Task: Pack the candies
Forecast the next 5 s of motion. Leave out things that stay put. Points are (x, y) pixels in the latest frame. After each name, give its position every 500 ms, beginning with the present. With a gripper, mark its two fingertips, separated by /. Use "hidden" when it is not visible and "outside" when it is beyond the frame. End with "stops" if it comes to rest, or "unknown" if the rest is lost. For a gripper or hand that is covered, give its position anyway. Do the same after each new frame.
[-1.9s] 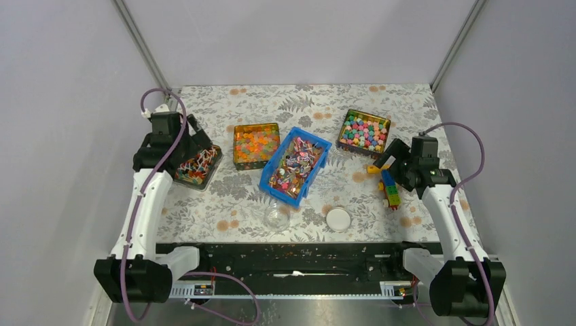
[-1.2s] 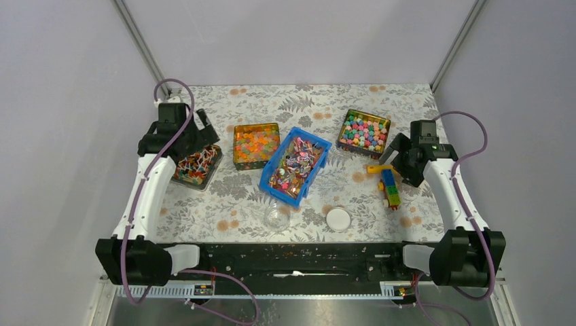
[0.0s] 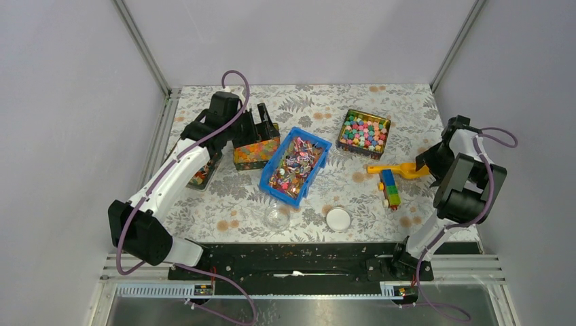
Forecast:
yellow plastic scoop: (399, 170) (398, 169) (403, 160) (394, 149) (352, 144) (310, 158) (298, 160) (292, 160) (267, 148) (242, 145) (242, 146)
colourful toy block train: (390, 189) (390, 189) (399, 211) (405, 226) (405, 226) (405, 226) hidden hidden (405, 226) stops
robot's left gripper: (256, 140)/(279, 134) (254, 138)/(277, 133) (250, 132)/(274, 128) (235, 127)/(261, 125) (240, 131)/(265, 128) (278, 146)/(295, 143) (287, 154)/(294, 152) (287, 154)/(288, 154) (265, 144)/(265, 144) (231, 139)/(232, 138) (232, 141)/(232, 141)
robot's right gripper: (418, 171)/(431, 186) (415, 172)/(419, 177) (420, 170)/(420, 170) (413, 143)/(413, 143) (363, 131)/(363, 131) (316, 145)/(316, 145) (304, 147)/(304, 147) (297, 147)/(303, 146) (295, 131)/(321, 127) (306, 125)/(334, 121) (310, 141)/(335, 138)

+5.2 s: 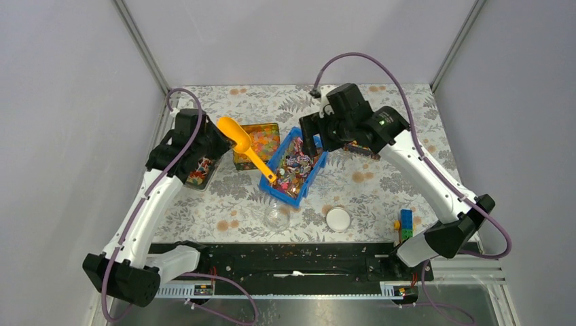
yellow plastic scoop: (243, 146) (249, 147) (252, 146) (253, 148) (256, 147) (265, 148) (277, 153) (286, 158) (290, 159) (296, 164) (310, 166)
robot's left gripper: (234, 143)/(234, 142) (239, 148)/(239, 147) (246, 149)/(246, 149) (247, 152)/(248, 152) (242, 165)/(254, 142) (236, 166)/(251, 148) (243, 163)/(260, 148) (251, 155)/(266, 142) (262, 165)/(277, 154) (261, 169)/(277, 159) (254, 171)/(273, 163)
robot's right gripper: (303, 151)/(327, 141) (287, 177)/(304, 158) (277, 178)/(287, 163) (280, 171)/(286, 162) (281, 171)/(286, 165) (288, 174)/(294, 168) (300, 177)/(306, 173) (307, 183)/(312, 179) (306, 180)/(312, 175) (309, 177)/(315, 173) (325, 180)/(331, 176)

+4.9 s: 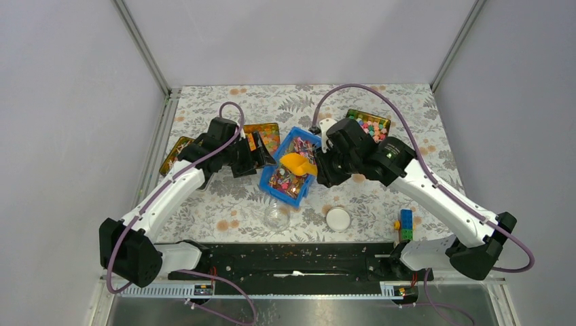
yellow plastic scoop: (305, 167) (333, 162) (339, 163) (340, 165) (333, 170) (328, 180) (328, 189) (328, 191) (325, 188) (321, 186) (319, 183)
blue bin of lollipops: (295, 166) (295, 166) (299, 167) (311, 169) (312, 169) (312, 169) (312, 169) (312, 169) (311, 166) (310, 163) (309, 160)
portion of wrapped lollipops: (290, 176) (290, 176) (295, 178) (312, 180) (313, 180) (313, 180) (313, 180) (313, 179) (311, 177) (310, 174) (309, 171)
robot's left gripper: (257, 171)/(275, 163) (252, 175)/(271, 170) (272, 178)/(289, 173) (293, 191)/(310, 186) (286, 186)/(304, 184) (259, 198)/(277, 198) (255, 204)/(273, 203) (258, 200)/(276, 199) (259, 199)/(276, 198) (264, 197)/(281, 194) (284, 181)/(298, 177)
robot's right gripper: (318, 180)/(325, 176) (344, 178)/(351, 176) (349, 180)/(357, 177) (350, 181)/(357, 179) (344, 184)/(351, 181) (339, 191)/(345, 188) (338, 198)/(345, 195) (336, 199)/(343, 195) (331, 198)/(338, 194) (328, 202)/(334, 199) (324, 196)/(330, 193)

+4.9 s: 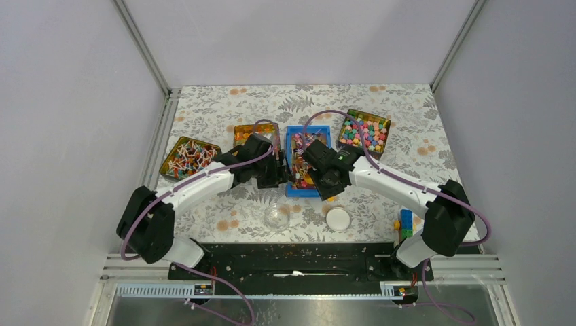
yellow plastic scoop: (319, 184) (322, 180) (322, 175) (322, 175) (322, 173) (322, 171) (324, 170) (325, 169) (325, 167) (323, 169) (321, 171)
portion of wrapped lollipops: (309, 172) (312, 168) (313, 164) (313, 163) (313, 162) (315, 161) (316, 161) (317, 159) (317, 157) (316, 160) (313, 162)
robot's left gripper: (279, 185)/(294, 181) (297, 178)/(301, 177) (302, 179)/(306, 178) (302, 177)/(306, 176) (291, 173)/(307, 168) (275, 179)/(292, 174) (268, 182)/(285, 176) (264, 186)/(280, 181) (261, 189)/(278, 183) (256, 195)/(274, 190) (254, 197)/(272, 193)
robot's right gripper: (324, 197)/(330, 194) (328, 191)/(334, 189) (327, 189)/(334, 187) (324, 189)/(331, 187) (326, 187)/(332, 185) (329, 190)/(335, 188) (333, 191)/(339, 188) (335, 191)/(341, 189) (336, 190)/(342, 187) (335, 193)/(342, 190) (329, 192)/(335, 190)

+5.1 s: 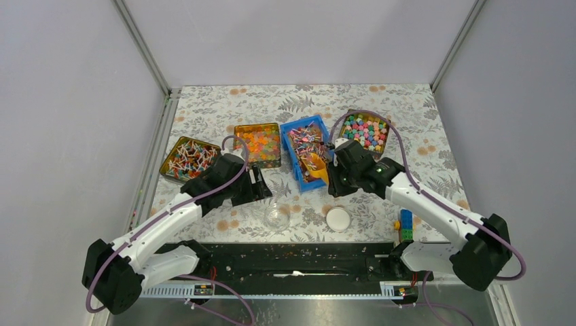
yellow plastic scoop: (320, 171) (323, 168) (322, 170) (313, 187) (306, 199) (302, 212) (301, 215) stops
portion of wrapped lollipops: (312, 162) (313, 159) (311, 162) (303, 181) (294, 193) (290, 207) (290, 212) (288, 216) (288, 218) (285, 217) (282, 216)
robot's left gripper: (253, 199)/(271, 194) (252, 199)/(269, 194) (251, 202)/(268, 197) (247, 197)/(264, 193) (243, 195)/(260, 191) stops
robot's right gripper: (330, 191)/(336, 189) (335, 190)/(341, 186) (338, 194)/(344, 190) (337, 209)/(341, 204) (334, 220)/(338, 214) (332, 230)/(336, 224) (332, 232)/(336, 225) (331, 233)/(334, 226) (331, 233)/(334, 227) (331, 229)/(334, 223) (330, 227)/(334, 221)

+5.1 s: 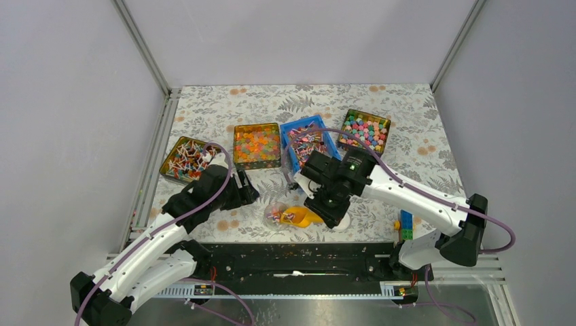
yellow plastic scoop: (302, 217) (304, 216) (305, 216) (300, 208) (296, 203) (316, 187) (331, 180) (332, 178) (328, 182) (322, 177) (318, 178)
robot's left gripper: (240, 198)/(257, 193) (240, 198)/(257, 193) (240, 198)/(257, 194) (238, 199)/(259, 193) (235, 200)/(259, 194) (242, 196)/(266, 191) (251, 186)/(275, 183) stops
robot's right gripper: (330, 226)/(333, 220) (329, 224)/(332, 217) (328, 224)/(332, 218) (323, 222)/(328, 216) (320, 218)/(324, 212) (334, 203)/(340, 199) (348, 195)/(354, 192) (346, 189)/(352, 187) (340, 192)/(346, 189) (331, 186)/(337, 184) (326, 193)/(332, 190)

